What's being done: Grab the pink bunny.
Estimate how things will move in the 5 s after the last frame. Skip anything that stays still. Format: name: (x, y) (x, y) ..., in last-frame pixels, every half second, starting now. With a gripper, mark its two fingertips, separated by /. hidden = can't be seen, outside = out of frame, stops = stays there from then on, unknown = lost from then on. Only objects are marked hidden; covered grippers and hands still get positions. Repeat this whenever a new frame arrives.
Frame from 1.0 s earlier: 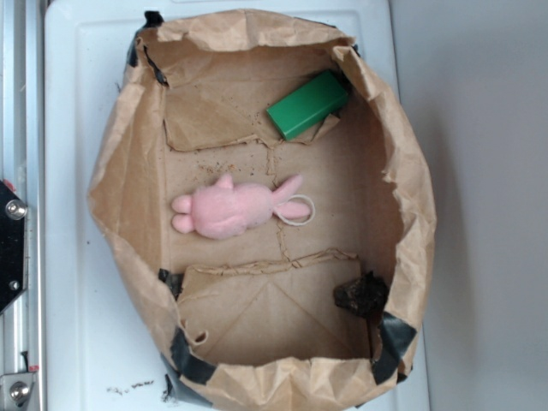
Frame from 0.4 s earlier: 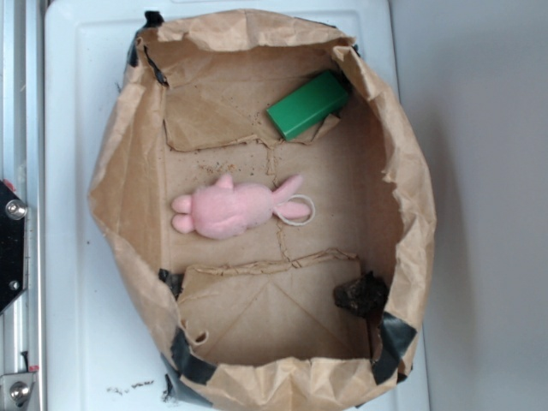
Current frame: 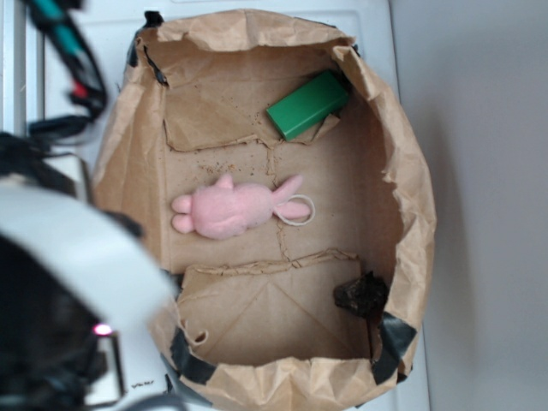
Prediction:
black robot gripper: (73, 180)/(104, 364) (203, 155)/(204, 332) (221, 136)/(210, 308) (233, 132)/(220, 292) (261, 137)/(250, 278) (305, 150)/(294, 275) (319, 155)/(308, 272) (311, 159)/(295, 271) (298, 185)/(285, 260) (288, 212)/(282, 241) (283, 212)/(278, 238)

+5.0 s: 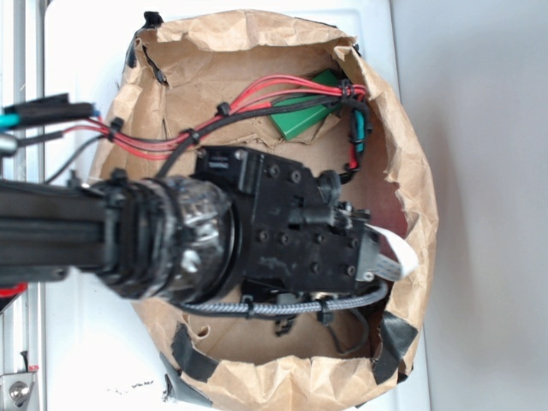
pink plush bunny: hidden (193, 214) (193, 214) (193, 214) (188, 212) hidden (181, 197) (183, 198) hidden hidden (225, 186)
black robot gripper: (283, 212)/(278, 238) (265, 194)/(261, 230) (252, 172)/(244, 231) (223, 140)/(212, 247) (197, 135)/(180, 255) (197, 145)/(169, 257) (186, 161)/(164, 255) (191, 178)/(175, 237) (193, 185)/(181, 229) (214, 185)/(203, 236) (238, 176)/(228, 232)

